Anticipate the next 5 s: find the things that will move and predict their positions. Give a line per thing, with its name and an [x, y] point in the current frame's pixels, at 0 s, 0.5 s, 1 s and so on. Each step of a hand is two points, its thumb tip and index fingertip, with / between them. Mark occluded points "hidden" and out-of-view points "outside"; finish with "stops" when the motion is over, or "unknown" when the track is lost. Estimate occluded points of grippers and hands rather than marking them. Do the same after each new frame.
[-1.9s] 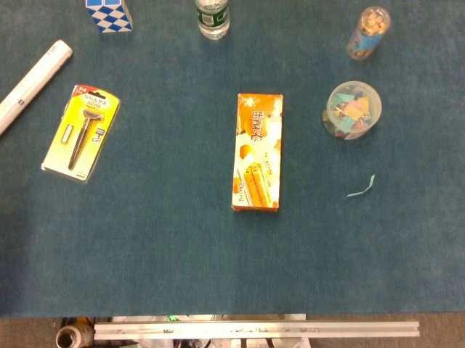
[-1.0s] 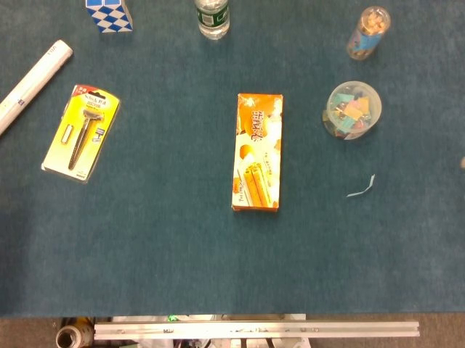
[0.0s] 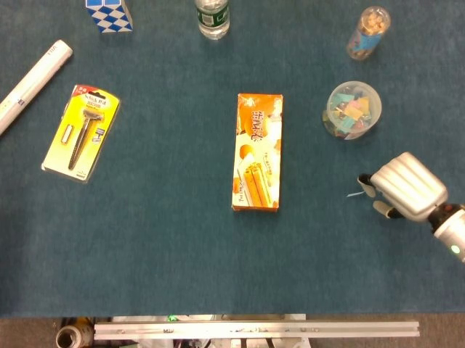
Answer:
light blue sticky note: [364, 189] [364, 189] [364, 189] [363, 188] [362, 187] [348, 182] [301, 170] [265, 167] [253, 165] [254, 161] [253, 157]
right robot hand: [375, 204]/[373, 195] [368, 201]/[364, 191] [360, 199]/[355, 189] [352, 197]/[349, 191] [351, 194]/[350, 191] [338, 190]/[340, 187] [297, 179]/[299, 175] [263, 176]/[264, 172] [250, 174]/[252, 170] [251, 170]/[253, 164] [254, 171]/[250, 153]

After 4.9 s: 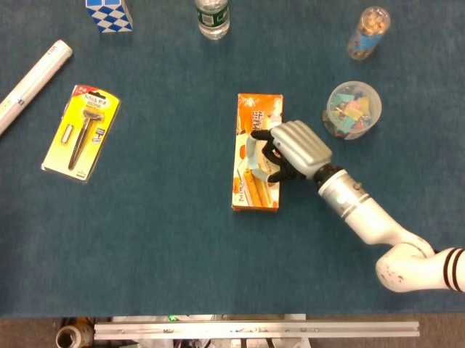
left robot hand: outside outside outside [42, 179]/[66, 136] [103, 168]/[138, 136] [157, 164]/[197, 140] [190, 165]/[229, 144] [209, 163]/[247, 144] [209, 162]/[246, 144] [209, 162]/[245, 144] [216, 164]/[252, 146]
right robot hand: [253, 170]/[250, 155] [260, 174]/[250, 142] [296, 123]/[275, 119] [360, 114]/[342, 110] [422, 114]/[405, 108] [455, 119]/[439, 113] [464, 121]/[449, 115] [464, 119]/[456, 112] [464, 117]/[464, 109] outside outside

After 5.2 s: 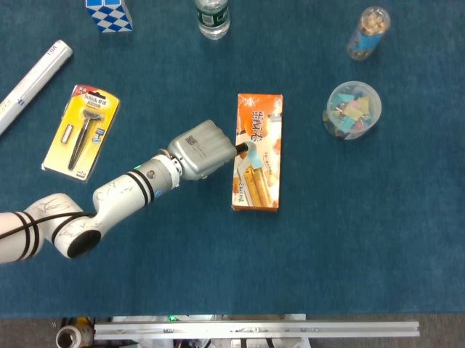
left robot hand: [219, 165]/[255, 147] [217, 163]/[253, 144] [217, 162]/[252, 144] [218, 160]/[253, 140] [220, 162]/[256, 142] [217, 159]/[253, 138] [211, 162]/[248, 143] [210, 161]/[247, 140] [211, 161]/[248, 140] [213, 165]/[248, 145] [198, 151]/[236, 120]

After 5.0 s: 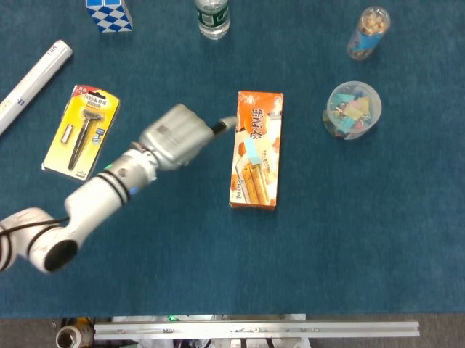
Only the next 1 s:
left robot hand: [198, 151]/[236, 120] [117, 138]/[140, 83] [35, 160]/[35, 98]

